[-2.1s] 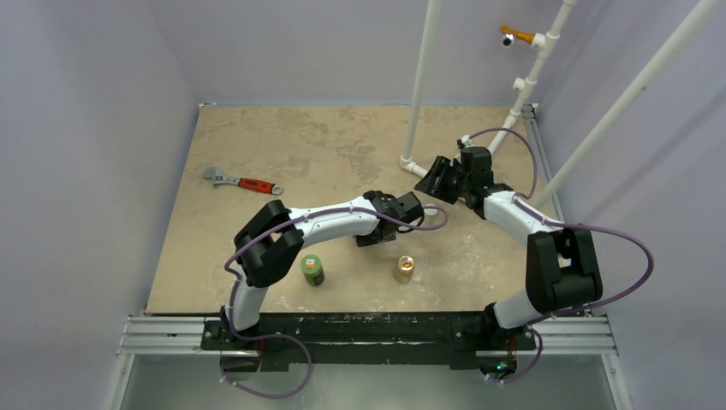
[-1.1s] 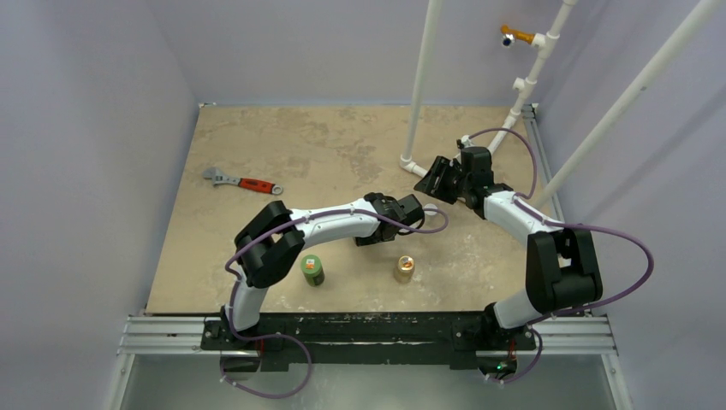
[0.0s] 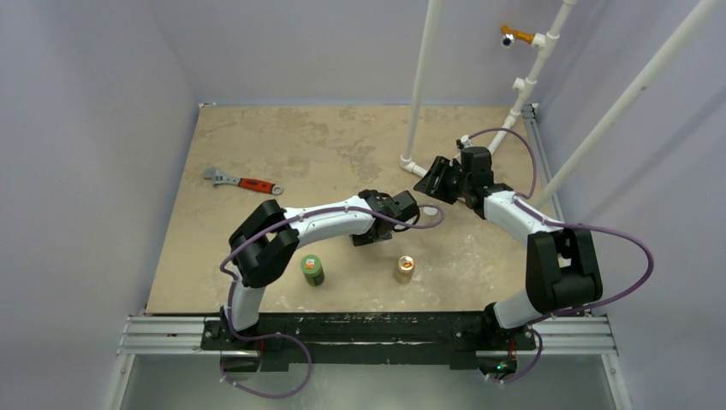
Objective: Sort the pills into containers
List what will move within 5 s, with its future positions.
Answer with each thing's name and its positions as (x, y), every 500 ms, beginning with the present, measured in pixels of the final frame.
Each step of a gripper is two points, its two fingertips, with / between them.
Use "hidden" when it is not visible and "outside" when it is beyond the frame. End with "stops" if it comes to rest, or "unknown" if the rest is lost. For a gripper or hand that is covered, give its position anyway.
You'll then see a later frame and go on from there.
white pill bottle: hidden hidden hidden hidden (351, 178) (353, 164) hidden hidden hidden hidden hidden
robot's left gripper: (350, 218)/(353, 234) (350, 219)/(354, 234) (345, 217)/(352, 231) (327, 192)/(341, 202) (332, 178)/(343, 185) (351, 174)/(360, 184) (341, 206)/(353, 218) (351, 222)/(359, 236) stops

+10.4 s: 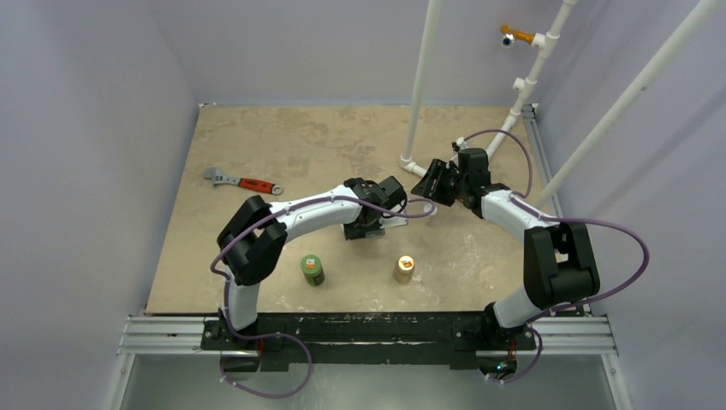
robot's left gripper: (345, 217)/(348, 232) (348, 218)/(352, 233) (349, 226)/(355, 238) (348, 226)/(355, 236) (349, 225)/(357, 234) (349, 227)/(358, 235) stops
robot's right gripper: (413, 191)/(423, 195) (412, 192)/(423, 196) (412, 192)/(422, 197) (411, 193)/(421, 197) (411, 194)/(421, 198) (411, 194)/(421, 198) (410, 194)/(420, 198) (409, 194)/(419, 199) (407, 195)/(417, 200) (398, 200)/(408, 203) (393, 212)/(395, 212)

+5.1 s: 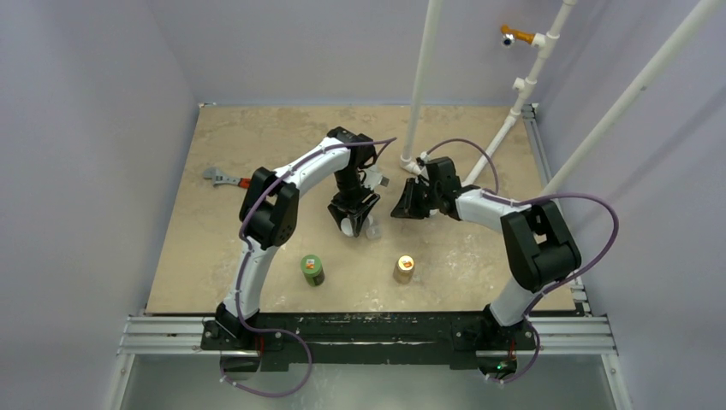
small clear pill container: (372, 228) (372, 228) (369, 229) (363, 230) (360, 231) stops
robot's left gripper: (347, 231)/(359, 236) (347, 231)/(359, 236) (347, 231)/(359, 236) (343, 233)/(355, 238) (340, 234)/(352, 239) (333, 234)/(345, 240) stops
robot's right gripper: (392, 214)/(393, 214) (385, 223)/(386, 223) (376, 228)/(377, 228) (373, 228)/(374, 228) (367, 230)/(368, 230) stops

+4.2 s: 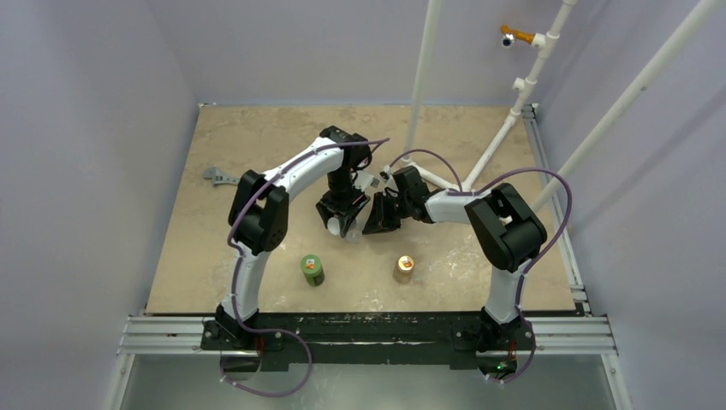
white pill bottle: (337, 224) (338, 227) (339, 230) (338, 229) (337, 230) (336, 231) (337, 227) (337, 225) (343, 214) (349, 203) (354, 196)
robot's left gripper: (333, 231)/(345, 237) (333, 236)/(345, 242) (334, 236)/(346, 243) (334, 235)/(346, 242) (334, 233)/(345, 239) (332, 238)/(344, 245) (333, 233)/(345, 240) (333, 232)/(344, 240) (337, 213)/(347, 223) (344, 200)/(353, 212) (350, 198)/(358, 211)
robot's right gripper: (363, 232)/(363, 232) (363, 233)/(364, 233) (363, 233)/(364, 234) (364, 234)/(364, 234) (364, 233)/(364, 233) (364, 234)/(365, 234) (365, 231)/(366, 231) (372, 214)/(375, 215) (371, 188)/(383, 190) (358, 185)/(374, 185) (356, 179)/(366, 179)

